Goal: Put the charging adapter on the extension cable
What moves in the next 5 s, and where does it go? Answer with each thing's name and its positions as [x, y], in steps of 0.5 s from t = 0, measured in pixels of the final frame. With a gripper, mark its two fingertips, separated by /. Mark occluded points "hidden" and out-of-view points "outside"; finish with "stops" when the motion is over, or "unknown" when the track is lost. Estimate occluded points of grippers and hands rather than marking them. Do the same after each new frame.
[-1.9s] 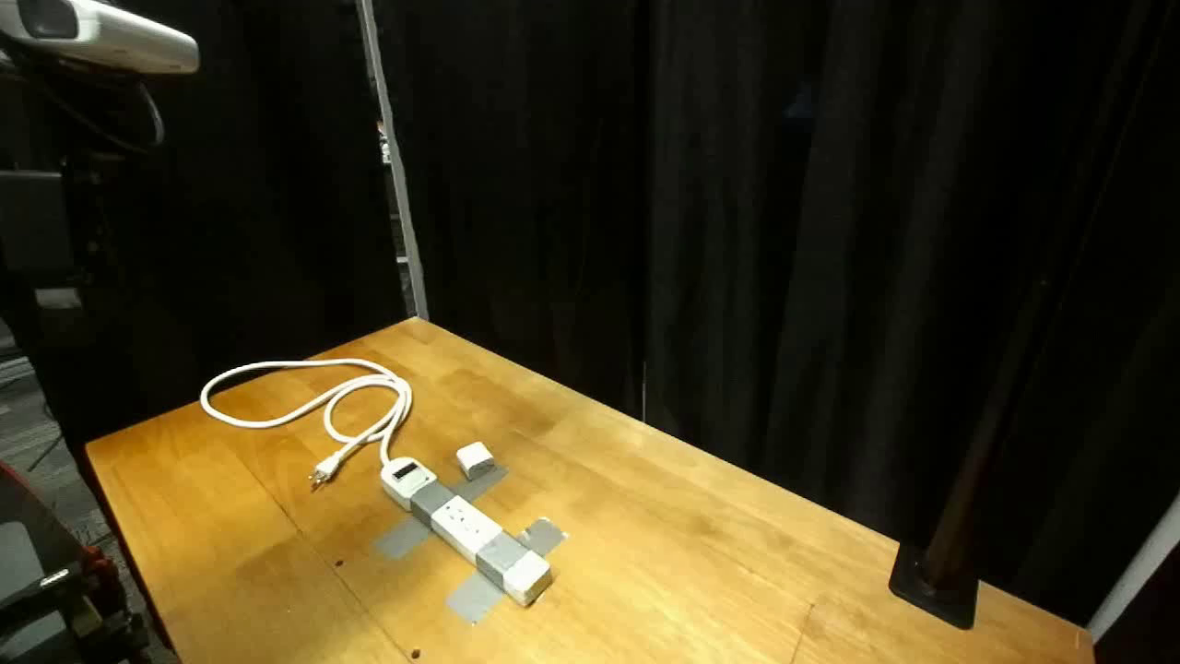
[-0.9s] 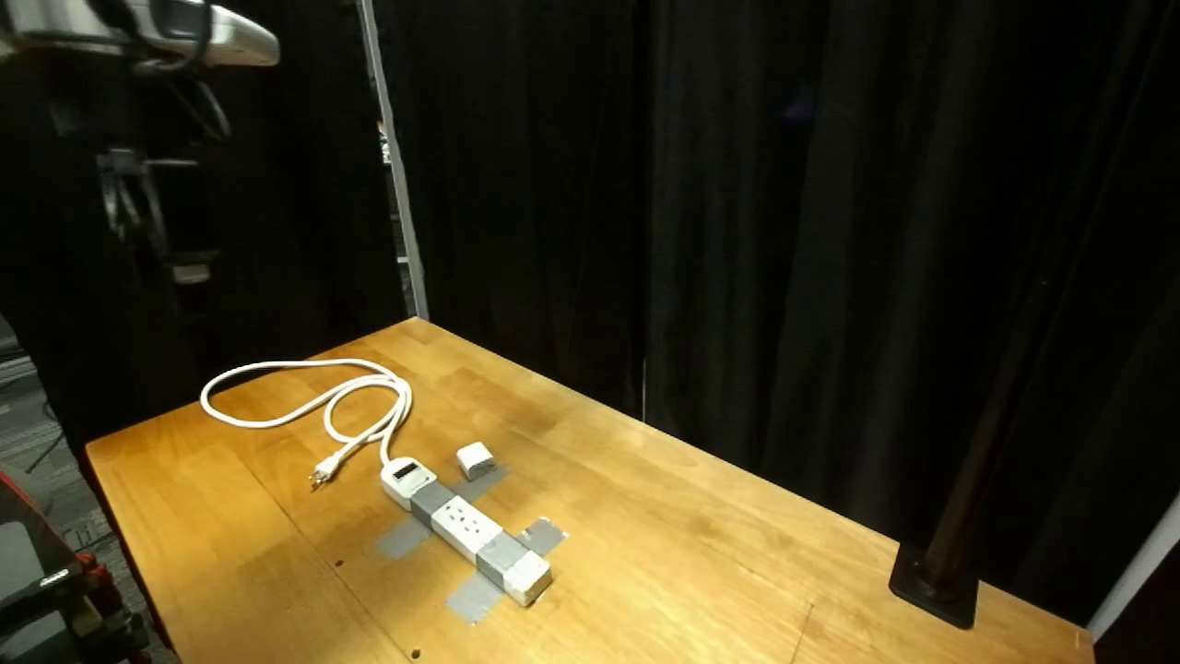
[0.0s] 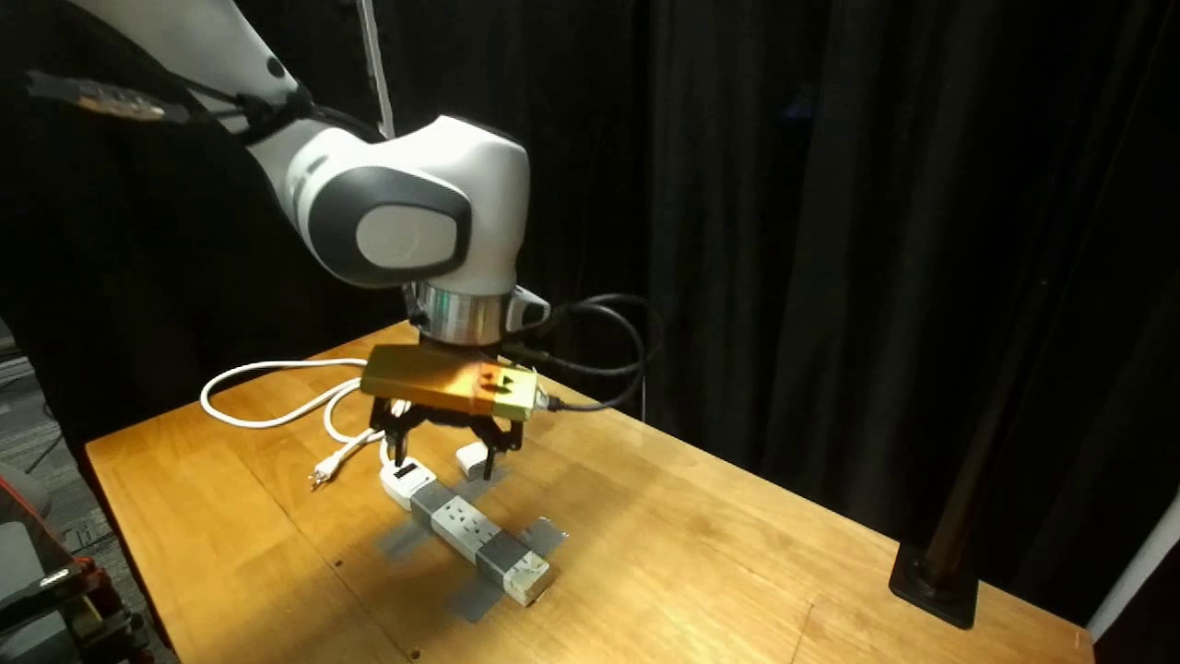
gripper: [485, 476]/[404, 466] [496, 497]/[416, 490] [492, 487]/[420, 470] [511, 481]/[446, 474] [522, 449]/[463, 466] [519, 458]/[483, 477] [523, 470]/[464, 498] [491, 468]/[433, 485] [484, 470]/[430, 477] [497, 448]/[442, 456] [497, 452]/[441, 460]

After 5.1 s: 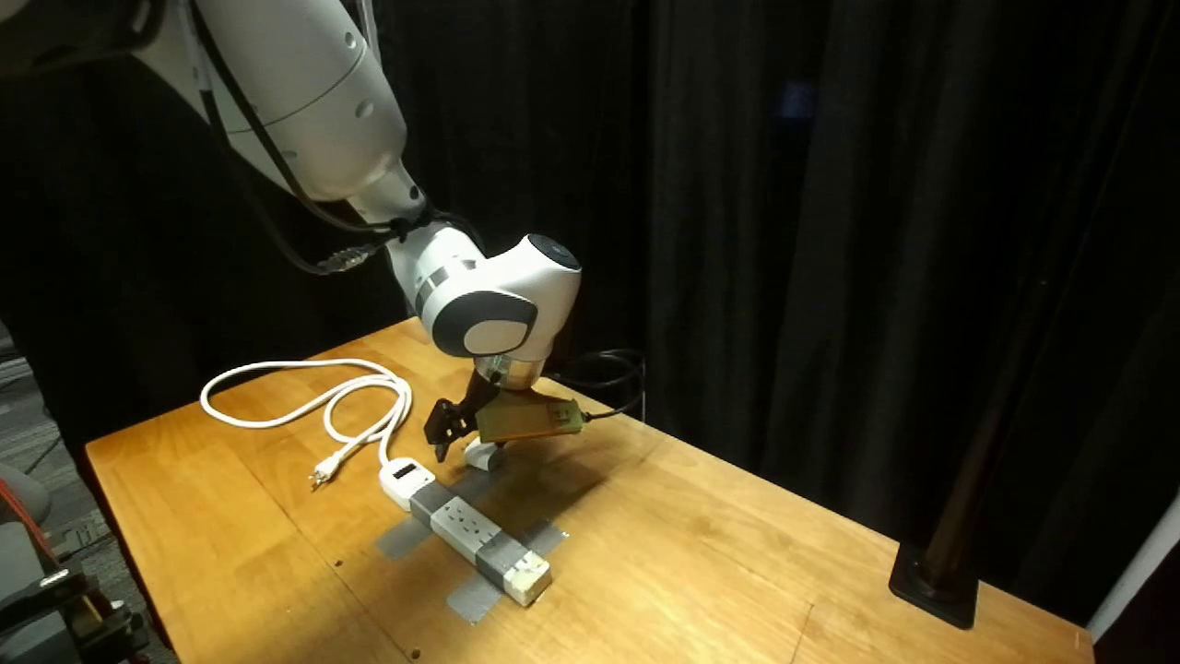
gripper: [497, 452]/[441, 460] [498, 451]/[443, 461] [489, 416]/[446, 441] [502, 403]/[467, 434] [533, 412]/[493, 445] [555, 415]/[508, 443] [585, 417]/[535, 438] [578, 440]/[527, 457] [593, 460]/[542, 475] [595, 442]/[543, 458] [586, 375]/[534, 396]

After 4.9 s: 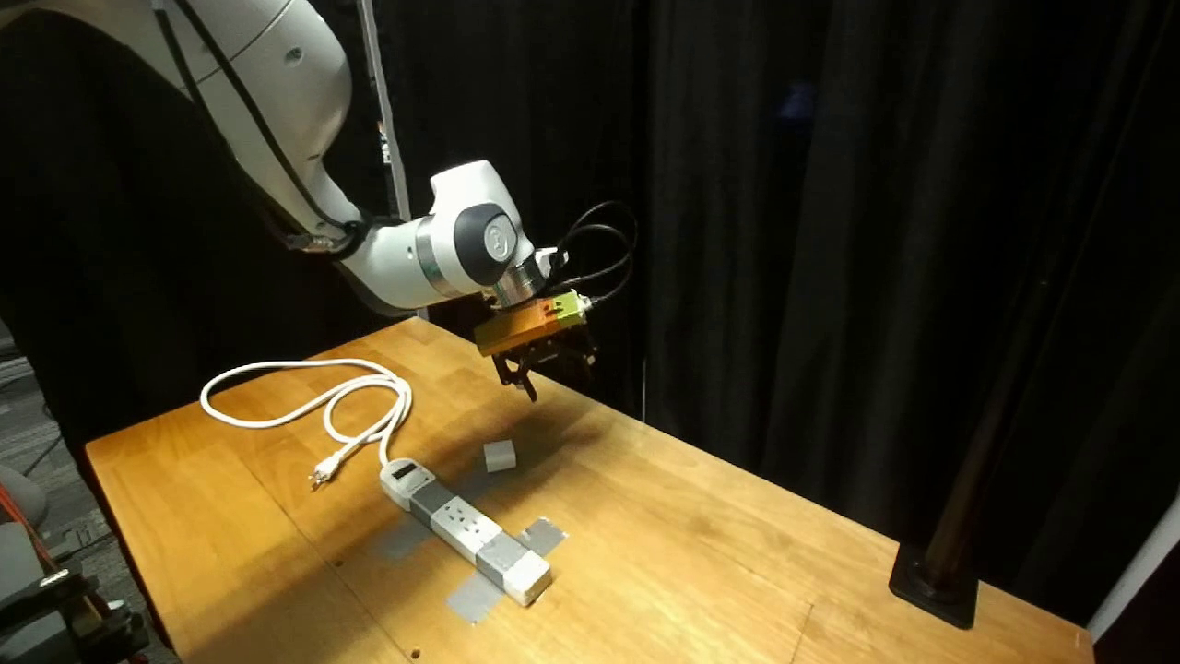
gripper: [589, 377]/[537, 399] [548, 399]/[498, 422] [506, 421]/[462, 448] [488, 430]/[446, 456] [488, 420]/[461, 447] [519, 417]/[518, 448] [521, 419]/[523, 452] [510, 427]/[519, 462] [491, 446]/[507, 476] [494, 458]/[503, 475] [499, 446]/[514, 477]

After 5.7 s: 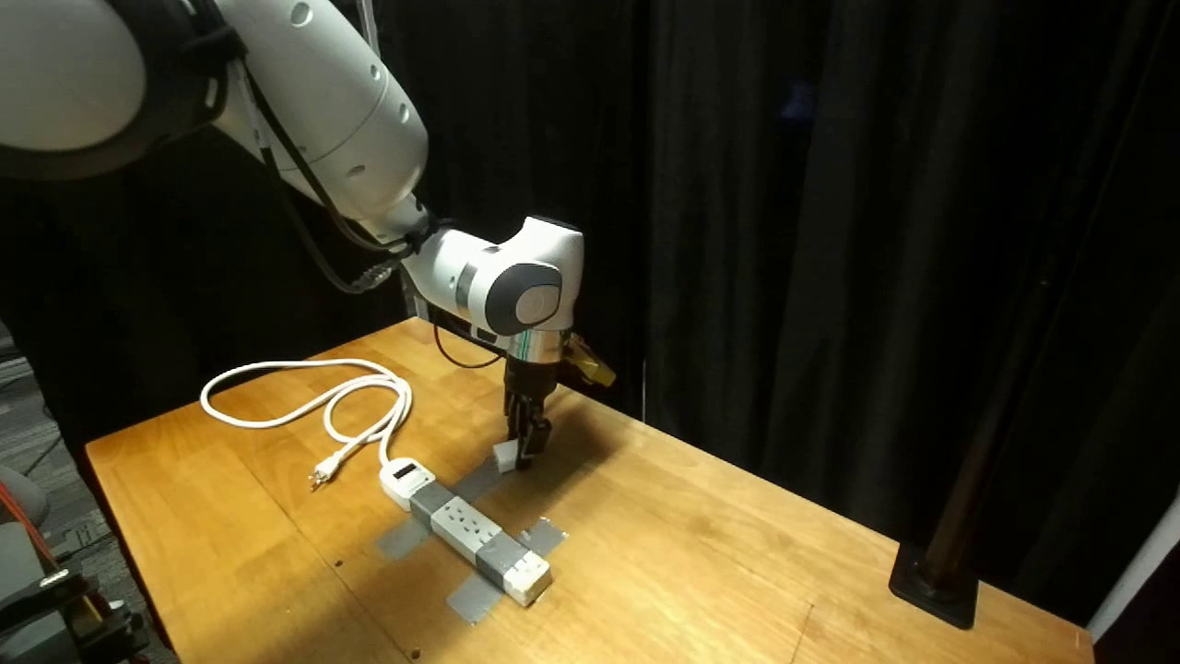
white charging adapter: [511, 454] [586, 450] [675, 475] [696, 518] [663, 553] [630, 589] [600, 592] [572, 586] [560, 585] [551, 573] [531, 559]
gripper: [514, 451]/[523, 469] [594, 438]/[601, 458] [698, 459]/[708, 481] [703, 508]/[697, 537] [662, 546]/[646, 576] [647, 585]/[628, 617] [613, 576]/[593, 607] [588, 572]/[569, 603] [578, 571]/[560, 603] [573, 558]/[556, 592] [551, 543]/[533, 577]

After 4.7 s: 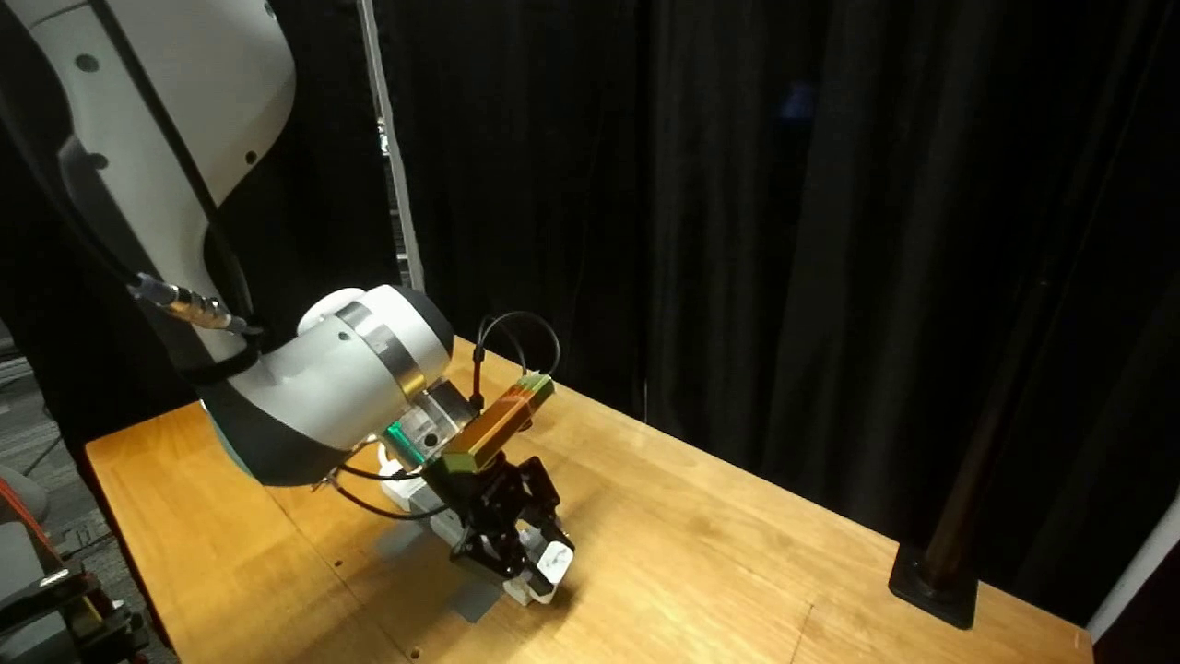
white charging adapter: [548, 568] [528, 558] [514, 527] [487, 475] [472, 466] [474, 464] [480, 483] [474, 497] [472, 498] stops
gripper: [567, 552]/[549, 586] [546, 540]/[527, 574] [529, 526]/[510, 559] [499, 439]/[481, 467] [463, 480]/[436, 500] [494, 444]/[470, 460] [494, 479]/[470, 497] [489, 483]/[467, 504] [486, 484]/[466, 506] [488, 486]/[467, 509] [477, 498]/[454, 523]

